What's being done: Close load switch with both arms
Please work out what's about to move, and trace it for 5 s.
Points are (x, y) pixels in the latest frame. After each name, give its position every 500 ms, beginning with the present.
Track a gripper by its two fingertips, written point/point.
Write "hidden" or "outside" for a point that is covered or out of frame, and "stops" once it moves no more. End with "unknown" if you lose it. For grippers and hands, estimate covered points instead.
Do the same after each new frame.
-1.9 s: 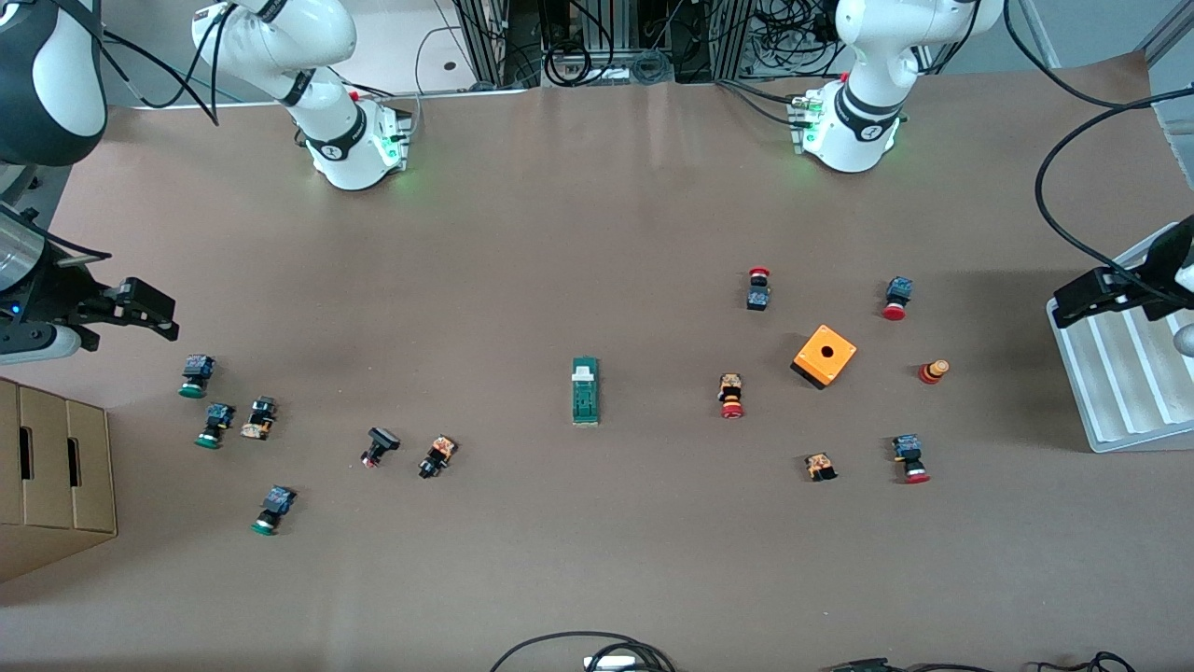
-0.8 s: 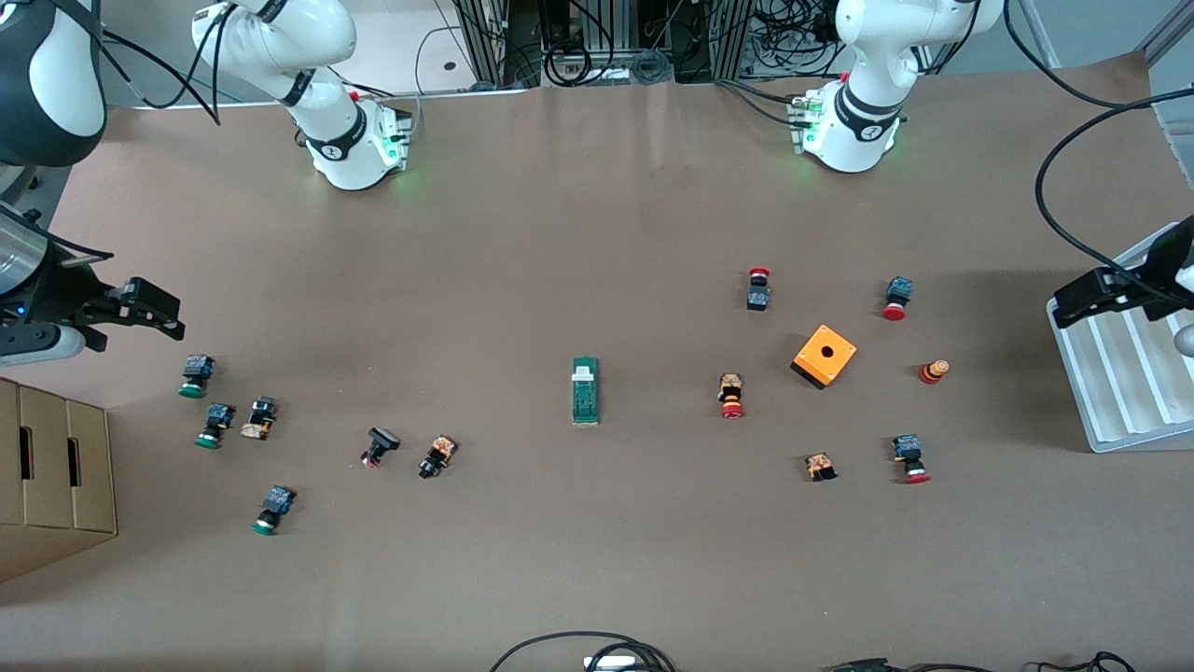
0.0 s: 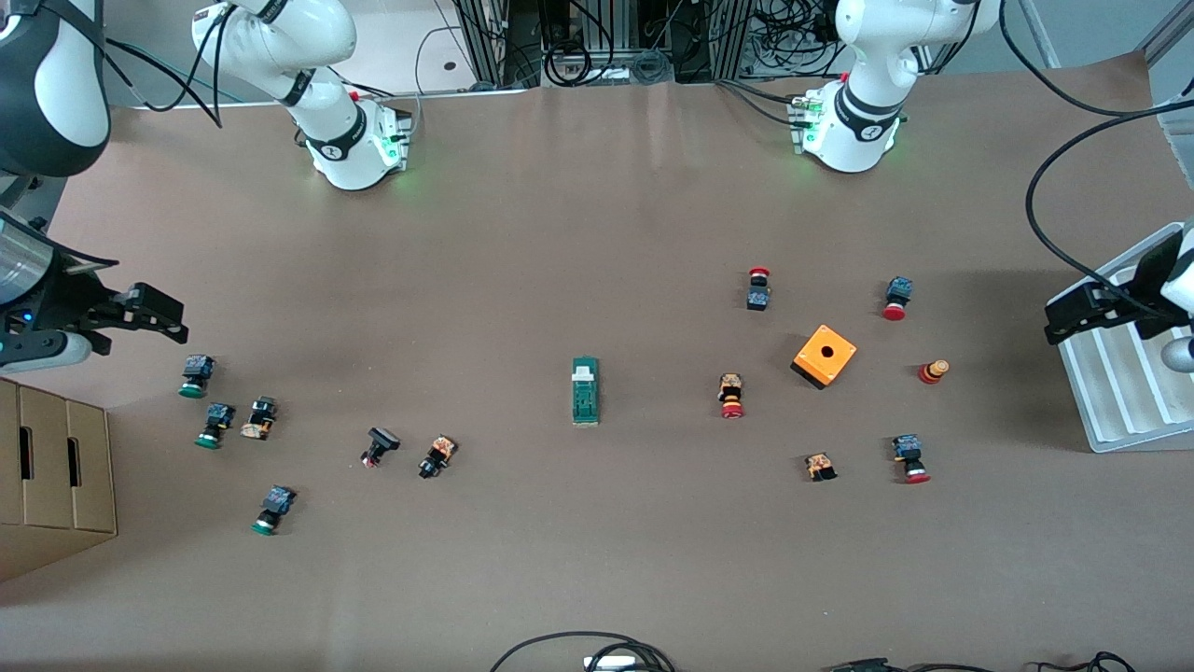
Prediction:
robot's left gripper: (1052, 337)/(1136, 331) (1019, 337)/(1102, 336) (950, 336)/(1033, 340) (855, 309)/(943, 306) (728, 284)/(811, 275) (616, 260)/(688, 243) (552, 273)/(614, 255) (540, 273)/(597, 261) (538, 311)/(592, 303) (545, 331)/(595, 325) (553, 337)/(602, 331)
robot's right gripper: (115, 348)/(185, 337) (131, 351)/(201, 338) (123, 356)/(195, 343) (122, 358)/(194, 345) (122, 358)/(194, 345) (122, 358)/(193, 345) (122, 358)/(193, 345) (112, 356)/(183, 345) (136, 366)/(204, 354) (189, 381)/(248, 367) (256, 398)/(312, 396)

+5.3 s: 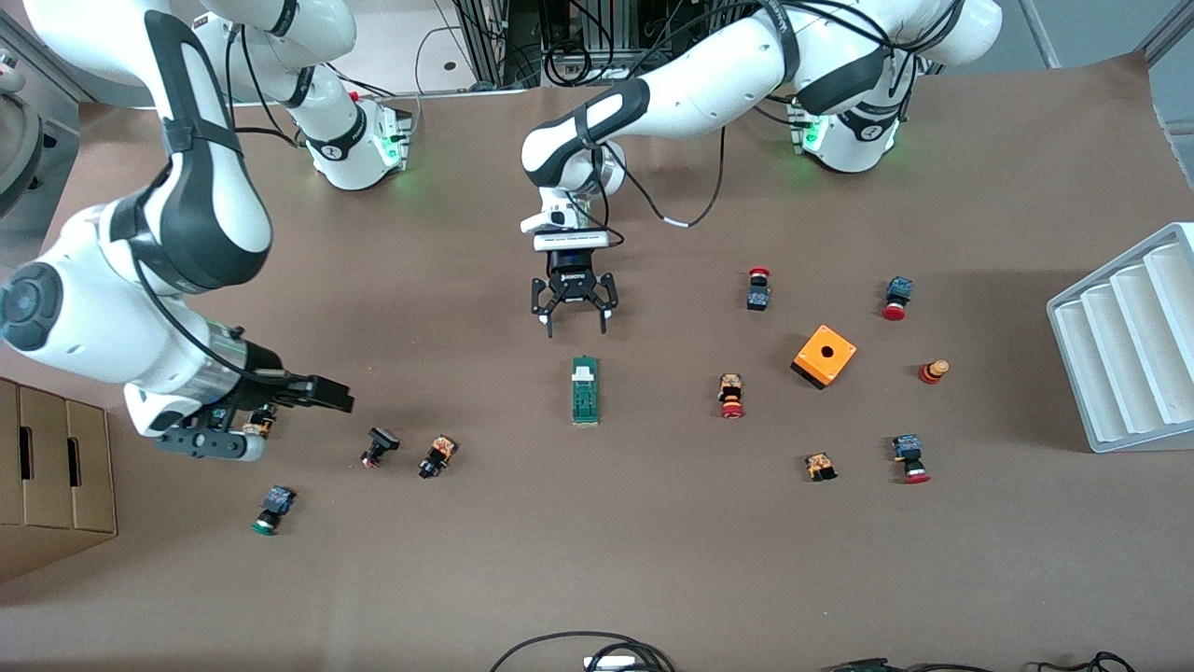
robot's left gripper: (553, 339)/(602, 335) (559, 344)/(607, 340) (562, 350)/(609, 345) (562, 356)/(609, 351) (565, 365)/(612, 360) (560, 368)/(607, 364) (560, 369)/(606, 365) (561, 370)/(605, 366) (567, 373)/(602, 370) stops
robot's right gripper: (298, 401)/(350, 406) (370, 397)/(415, 419) (456, 385)/(491, 421) (507, 375)/(536, 416) (512, 372)/(540, 414) (523, 368)/(549, 410) (552, 355)/(575, 399) (560, 351)/(582, 394) (566, 351)/(587, 394) (578, 345)/(597, 385) (591, 349)/(605, 385)

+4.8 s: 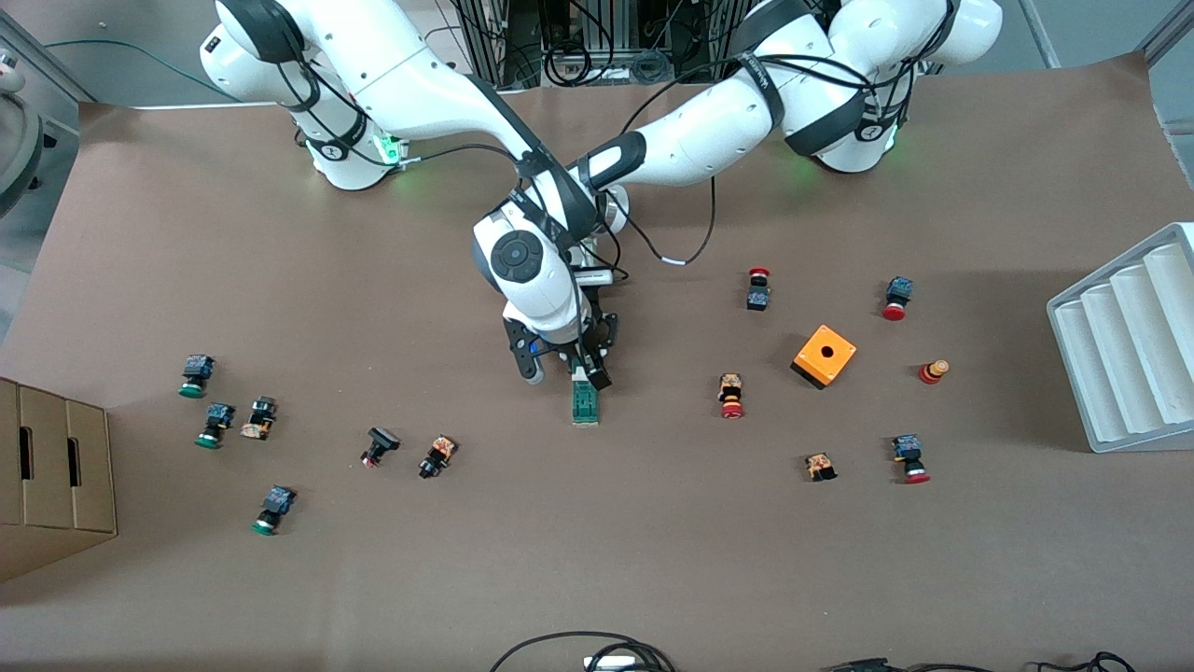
white lever of green load switch: (584, 375) (584, 381) hidden hidden hidden hidden hidden hidden (584, 419) stops
robot's right gripper: (590, 345)/(606, 383) (587, 360)/(599, 392) (586, 370)/(595, 396) (587, 373)/(594, 393) (587, 385)/(592, 402) (589, 391)/(593, 404) (593, 398)/(596, 408) (592, 405)/(595, 415) (582, 420)/(585, 429) (582, 423)/(585, 433) (557, 427)/(564, 451)

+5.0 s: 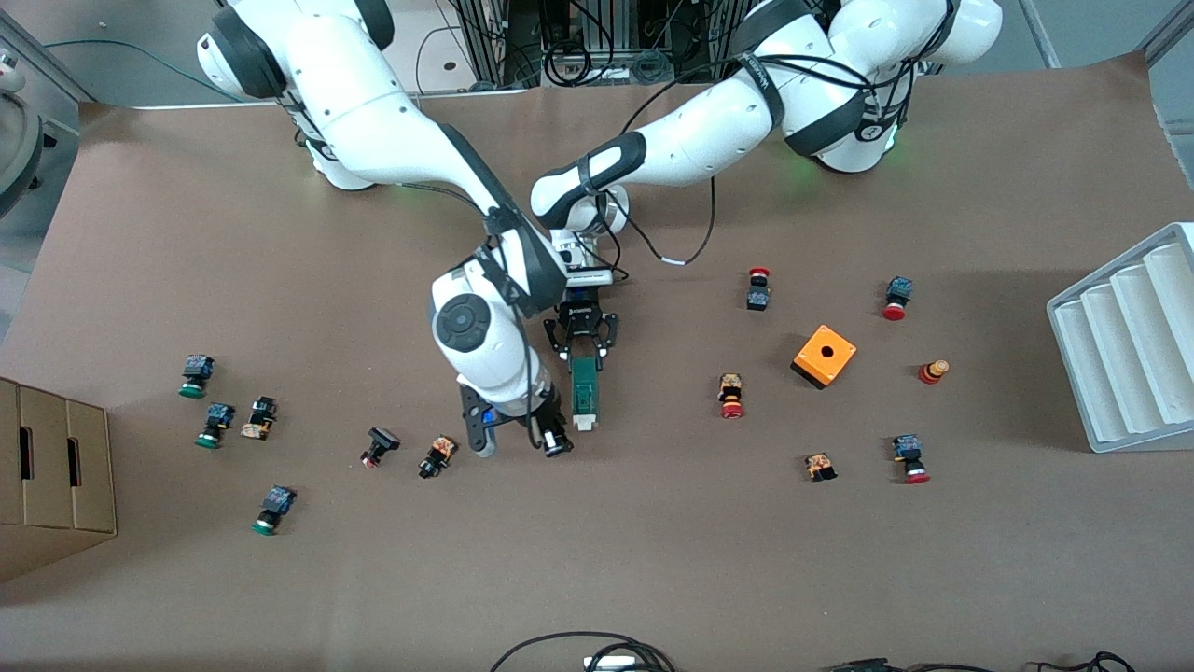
robot's left gripper: (572, 374)/(598, 372) (566, 372)/(602, 369) (561, 369)/(607, 365) (559, 357)/(605, 348) (553, 341)/(601, 330) (539, 319)/(589, 307) (542, 301)/(596, 287) (550, 287)/(608, 275) (562, 281)/(624, 272) (584, 276)/(651, 271) (654, 293)/(732, 299)
robot's right gripper: (562, 428)/(568, 449) (457, 390)/(485, 436) (276, 338)/(324, 362) (136, 299)/(199, 296) (87, 312)/(155, 301) (90, 322)/(158, 311) stops

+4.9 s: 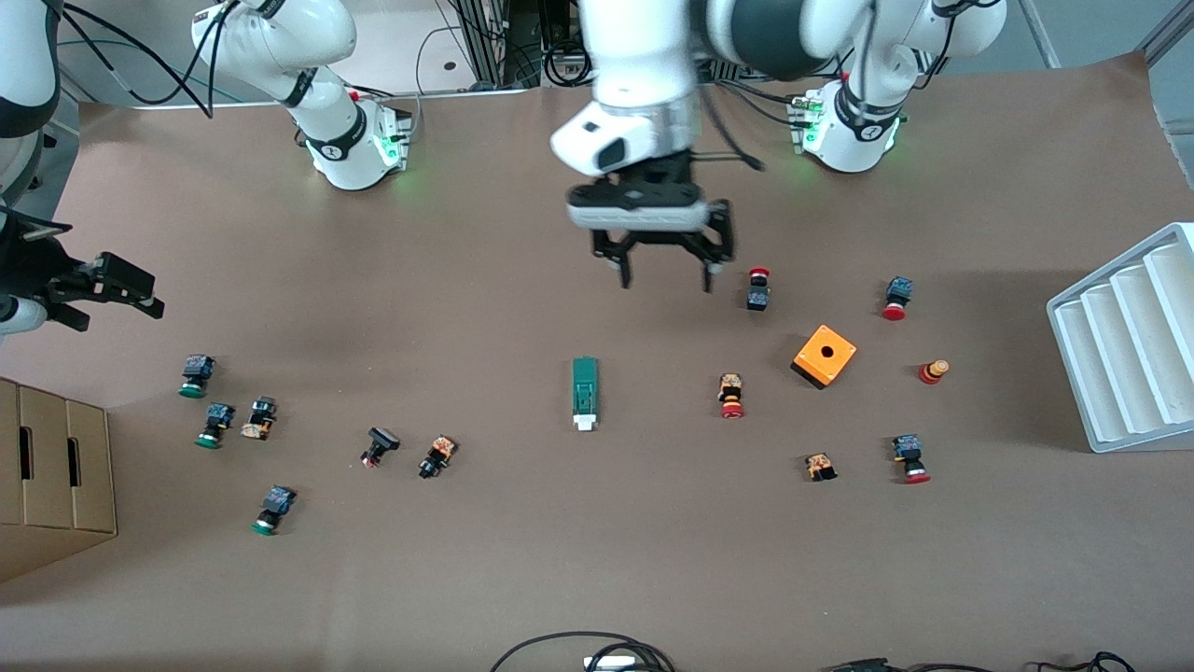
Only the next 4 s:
robot's left gripper: (628, 286)/(702, 288) (739, 313)/(824, 322) (867, 340)/(952, 342) (1006, 350)/(1087, 342) (1050, 344)/(1125, 330) (1064, 338)/(1137, 321) (1068, 324)/(1143, 305) (1060, 314)/(1136, 296) (1056, 307)/(1131, 290)

